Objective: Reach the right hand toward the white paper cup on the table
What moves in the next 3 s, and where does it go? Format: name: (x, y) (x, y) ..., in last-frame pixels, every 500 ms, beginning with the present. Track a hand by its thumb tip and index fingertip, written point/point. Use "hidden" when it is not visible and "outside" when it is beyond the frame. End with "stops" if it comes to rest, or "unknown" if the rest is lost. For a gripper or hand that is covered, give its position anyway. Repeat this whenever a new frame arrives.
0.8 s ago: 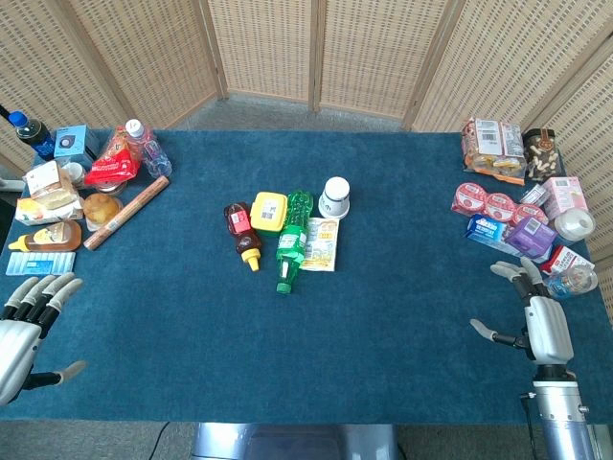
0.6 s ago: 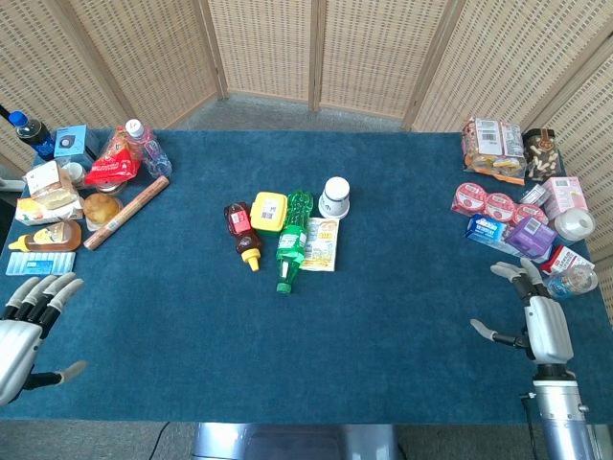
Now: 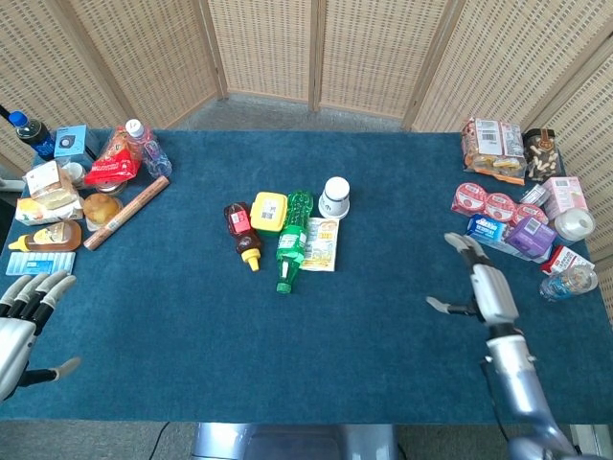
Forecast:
white and yellow sachet: (319, 244) (319, 244) (319, 244) (319, 244) (319, 245) (319, 252) (320, 262)
right robot hand: (426, 298)/(445, 236) (399, 258)/(420, 198) (369, 230)/(391, 174) (345, 220)/(372, 168) (328, 212)/(351, 171) (325, 210)/(336, 182) (328, 210)/(337, 184)

